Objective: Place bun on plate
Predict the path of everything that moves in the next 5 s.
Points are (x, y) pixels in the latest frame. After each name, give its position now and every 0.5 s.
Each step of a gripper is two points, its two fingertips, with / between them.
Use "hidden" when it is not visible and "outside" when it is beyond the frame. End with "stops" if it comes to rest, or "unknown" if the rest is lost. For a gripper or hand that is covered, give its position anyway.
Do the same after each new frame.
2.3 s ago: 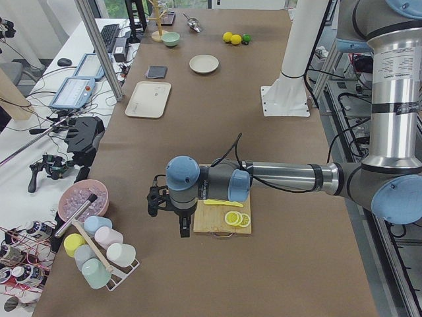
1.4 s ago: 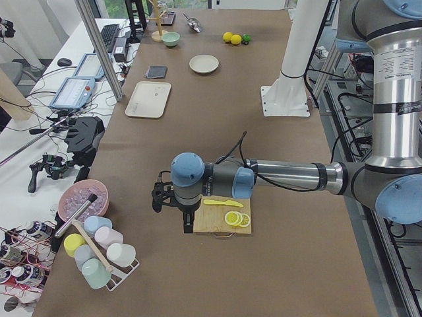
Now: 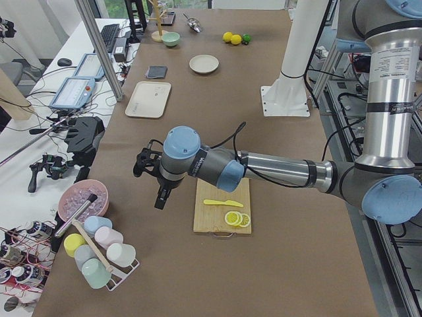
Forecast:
round cream plate: (204, 63) (204, 63) (204, 63) (204, 63) (205, 64) (208, 65) (210, 66) (211, 72) (210, 84) (212, 91) (213, 98)
robot's left gripper: (158, 204)/(168, 182) (159, 200)/(169, 179) (163, 196)/(174, 176) stops
robot's right gripper: (212, 2)/outside (208, 14)/(208, 11) (206, 37)/(207, 34) (210, 58)/(211, 53) (212, 60)/(212, 57) (212, 61)/(213, 58) (212, 60)/(212, 60) (210, 62)/(210, 61) (212, 77)/(212, 76) (216, 89)/(216, 88) (211, 88)/(213, 86)

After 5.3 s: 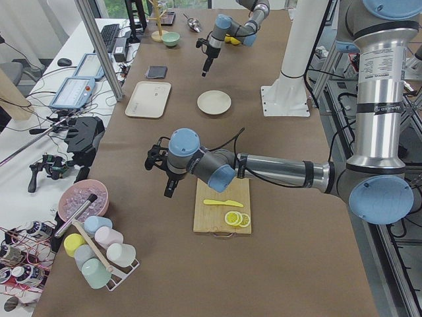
small pale bun: hidden hidden hidden (223, 180) (223, 175) (219, 164) (213, 142) (213, 127) (214, 113) (215, 102) (215, 102)
robot's left gripper: (169, 193)/(177, 173) (193, 186)/(196, 167) (209, 185)/(210, 168) (218, 189)/(219, 173) (220, 185)/(221, 178) (220, 170)/(221, 167) (210, 140)/(210, 138) (209, 111)/(210, 109) (213, 102)/(213, 99) (214, 104)/(214, 95) (210, 103)/(210, 90)
robot's right gripper: (203, 78)/(206, 73) (193, 45)/(196, 40) (197, 21)/(197, 16) (203, 14)/(203, 9) (204, 14)/(203, 9) (204, 14)/(203, 9) (207, 12)/(207, 7) (212, 11)/(211, 6) stops

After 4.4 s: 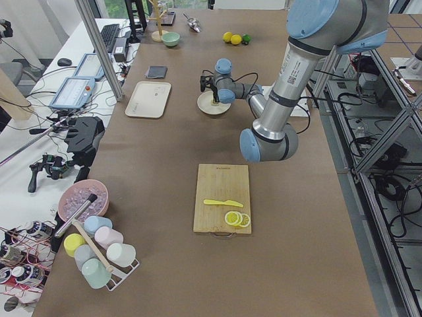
robot's left gripper: (214, 103)/(214, 96) (213, 103)/(213, 91) (195, 107)/(197, 95) (167, 137)/(175, 124) (160, 193)/(174, 175) (175, 226)/(188, 205) (179, 235)/(189, 212) (184, 244)/(191, 220) stops
robot's right gripper: (212, 11)/(211, 6) (213, 11)/(212, 6) (216, 10)/(215, 4) (220, 8)/(218, 3) stops

